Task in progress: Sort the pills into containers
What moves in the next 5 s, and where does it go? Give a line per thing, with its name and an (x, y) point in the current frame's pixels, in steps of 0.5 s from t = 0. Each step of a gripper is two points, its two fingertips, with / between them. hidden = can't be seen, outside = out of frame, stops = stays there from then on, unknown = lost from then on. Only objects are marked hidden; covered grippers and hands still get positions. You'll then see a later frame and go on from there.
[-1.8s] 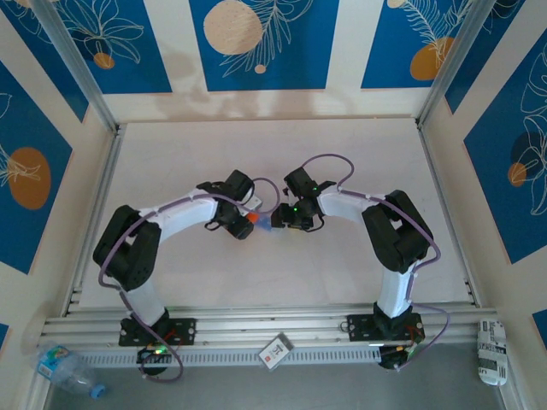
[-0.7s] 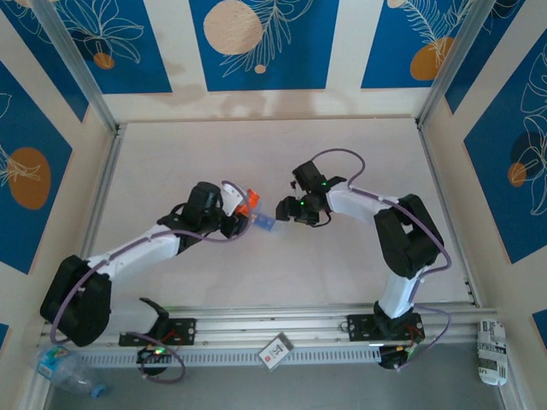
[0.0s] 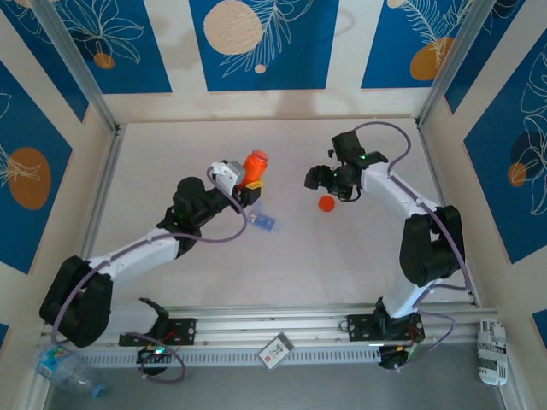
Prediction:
orange pill bottle: (253, 169) (259, 161) (261, 162) (262, 165) (270, 167) (277, 171) (279, 176) (280, 179) stops
orange bottle cap: (327, 203) (327, 203) (327, 203) (327, 203) (322, 177) (316, 166) (305, 161) (297, 162) (293, 169) (292, 172) (291, 176)
robot's left gripper: (249, 168)/(261, 180) (257, 158)/(269, 170) (259, 160)/(270, 172) (261, 163)/(272, 175) (268, 168)/(278, 180) (275, 168)/(284, 180) (275, 175)/(284, 187) (276, 175)/(284, 189) (276, 178)/(284, 191) (276, 179)/(284, 192) (277, 182)/(283, 195)
robot's right gripper: (310, 185)/(331, 191) (319, 195)/(340, 200) (318, 203)/(335, 205) (320, 203)/(333, 204) (316, 175)/(328, 177) (313, 162)/(325, 166) (301, 157)/(310, 160) (292, 164)/(301, 167) (289, 168)/(297, 171) (289, 173)/(297, 175) (287, 177)/(295, 179)

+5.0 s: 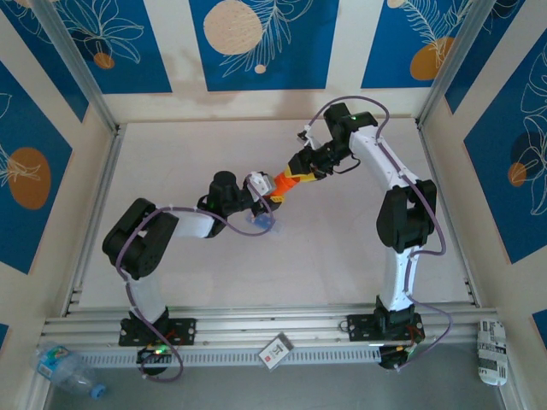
orange pill bottle: (280, 183) (279, 184) (277, 184) (276, 183) (278, 181) (281, 177) (281, 170) (284, 166) stops
orange bottle cap: (291, 176) (289, 177) (287, 177) (287, 176) (288, 174) (291, 169) (291, 160) (293, 154) (294, 151) stops
robot's left gripper: (277, 182)/(283, 195) (276, 183)/(282, 196) (272, 182)/(279, 195) (271, 182)/(278, 195) (272, 179)/(280, 193) (277, 176)/(285, 190) (278, 170)/(286, 182) (287, 168)/(291, 179) stops
robot's right gripper: (287, 177)/(295, 179) (285, 177)/(293, 180) (282, 176)/(290, 181) (281, 175)/(289, 181) (280, 171)/(291, 179) (285, 153)/(300, 166) (312, 140)/(327, 152) (302, 136)/(319, 140) (289, 142)/(306, 143) (287, 146)/(301, 147) (287, 148)/(298, 148)

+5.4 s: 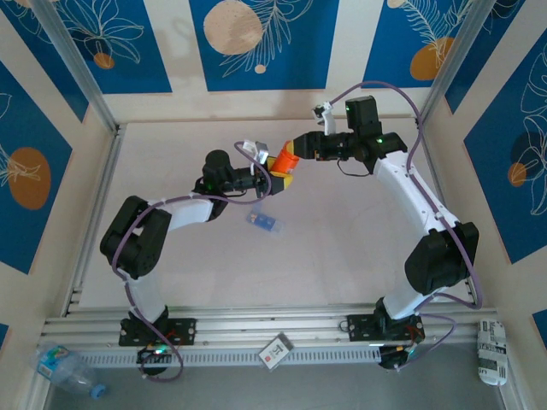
robot's right gripper: (288, 149)/(297, 149) (282, 151)/(291, 153) (281, 151)/(291, 155) (290, 146)/(309, 154) (292, 139)/(308, 136) (284, 149)/(298, 146) (287, 149)/(294, 147) (294, 144)/(298, 143) (286, 148)/(298, 147) (279, 147)/(291, 145) (280, 148)/(289, 146)

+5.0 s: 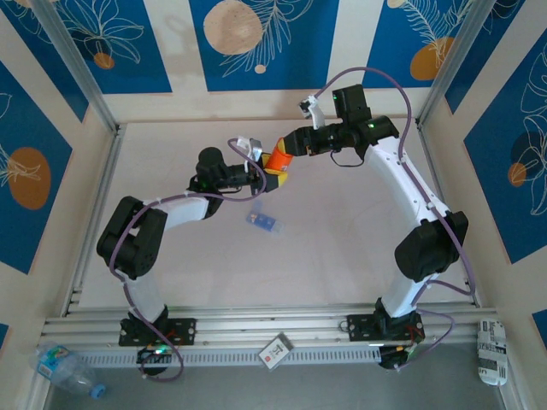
robot's left gripper: (284, 164)/(288, 174) (287, 161)/(289, 171) (287, 160)/(288, 170) (288, 157)/(288, 167) (282, 160)/(285, 170) (281, 159)/(285, 170) (275, 162)/(282, 172) (273, 163)/(281, 173) (274, 160)/(283, 171) (275, 159)/(283, 170) (282, 157)/(286, 169)
robot's right gripper: (280, 148)/(289, 146) (283, 145)/(289, 141) (282, 143)/(288, 139) (285, 140)/(291, 134) (280, 142)/(288, 141) (279, 143)/(287, 142) (273, 146)/(282, 148) (271, 146)/(283, 149) (274, 143)/(287, 146) (278, 136)/(300, 142) (287, 133)/(305, 129)

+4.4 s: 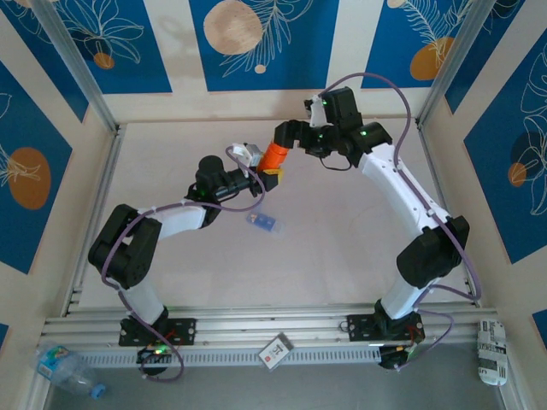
robot's right gripper: (276, 138)/(298, 144) (288, 131)/(307, 130) (284, 139)/(298, 134) (282, 143)/(290, 141) (279, 142)/(287, 141) (276, 147)/(286, 150) (276, 140)/(295, 146) (288, 132)/(308, 134) (280, 142)/(297, 137) (279, 145)/(289, 142) (276, 145)/(285, 144)

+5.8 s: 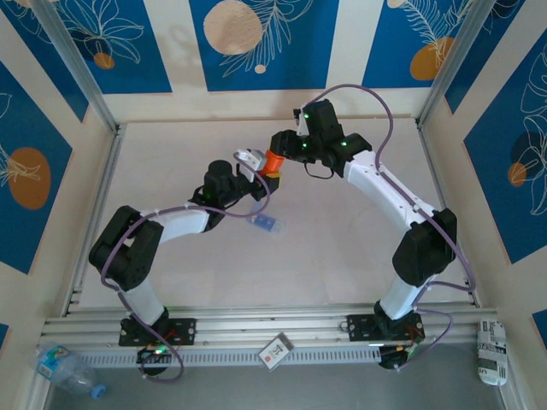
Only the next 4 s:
robot's left gripper: (271, 165)/(281, 174) (278, 160)/(287, 171) (277, 159)/(283, 169) (279, 161)/(283, 171) (279, 161)/(283, 171) (271, 165)/(278, 173) (270, 160)/(277, 169) (274, 159)/(280, 170) (279, 155)/(283, 166)
robot's right gripper: (272, 146)/(284, 149) (279, 130)/(301, 133) (286, 143)/(300, 136) (277, 146)/(288, 141) (277, 145)/(284, 142) (267, 147)/(276, 147) (266, 147)/(279, 150) (285, 125)/(304, 130) (283, 114)/(297, 110)

